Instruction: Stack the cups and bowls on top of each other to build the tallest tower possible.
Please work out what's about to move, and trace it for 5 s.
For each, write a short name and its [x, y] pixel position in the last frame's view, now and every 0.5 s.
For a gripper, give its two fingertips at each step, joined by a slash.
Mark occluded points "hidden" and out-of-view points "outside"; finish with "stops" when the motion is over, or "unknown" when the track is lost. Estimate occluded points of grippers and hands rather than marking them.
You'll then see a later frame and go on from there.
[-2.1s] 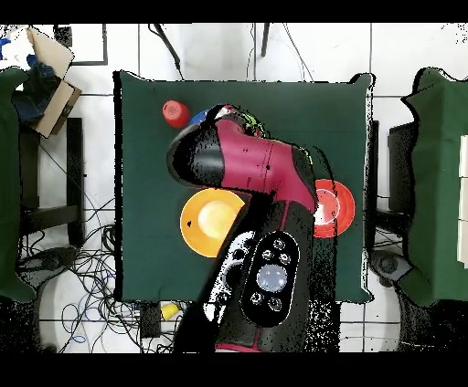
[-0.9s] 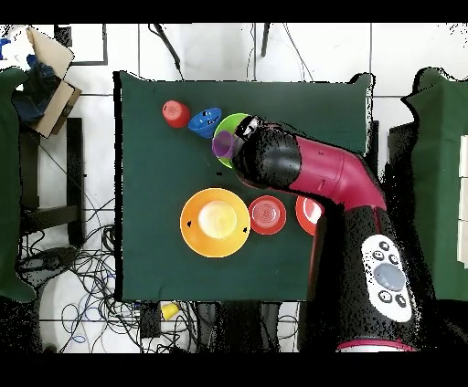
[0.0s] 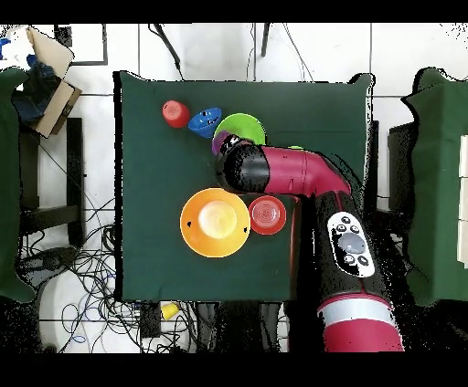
gripper: [238, 142]/[252, 148] [240, 140]/[254, 147] [242, 130]/[257, 137] [253, 120]/[268, 127] [256, 119]/[270, 125] [260, 119]/[274, 124] [276, 113]/[289, 119] [274, 115]/[287, 121] [267, 121]/[281, 126] [278, 128]/[292, 132] [286, 137]/[299, 141]

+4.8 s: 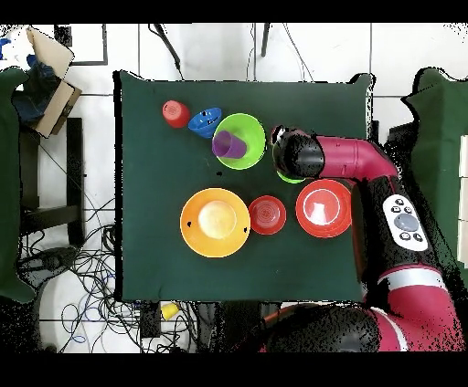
small green bowl: [295, 164] [295, 164] [296, 165] [300, 171] [304, 173] [308, 168] [302, 164] stops
gripper: [285, 132]/[298, 137] [281, 148]/[294, 152] [280, 164]/[292, 170] [288, 172]/[299, 178] [294, 172]/[305, 178] [298, 163]/[309, 169] [297, 155]/[308, 162] [293, 151]/[305, 158] [295, 147]/[307, 154] [298, 138]/[310, 146] [292, 135]/[304, 142]

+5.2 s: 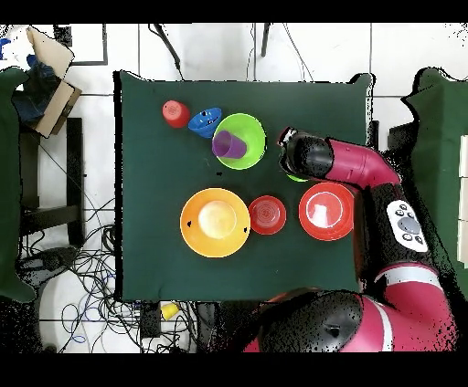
gripper: [288, 135]/[300, 142] [287, 136]/[299, 143] [298, 136]/[311, 143] [299, 142]/[311, 149] [294, 146]/[306, 153] [292, 149]/[303, 157] [293, 150]/[304, 157] [299, 150]/[310, 158] [300, 148]/[311, 156] [295, 146]/[306, 154] [294, 142]/[305, 150]

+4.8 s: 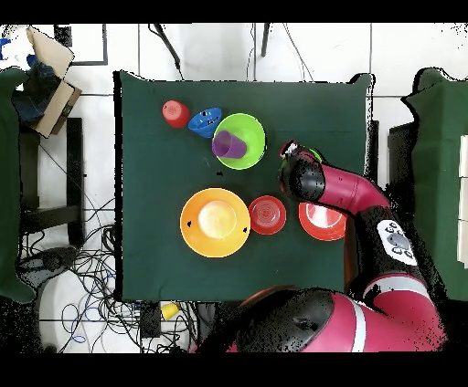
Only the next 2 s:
small green bowl: [305, 165] [305, 165] [306, 167] [308, 169] [317, 169]
gripper: [294, 143]/[305, 151] [292, 143]/[303, 151] [291, 152]/[302, 159] [288, 159]/[299, 166] [308, 157]/[308, 157]

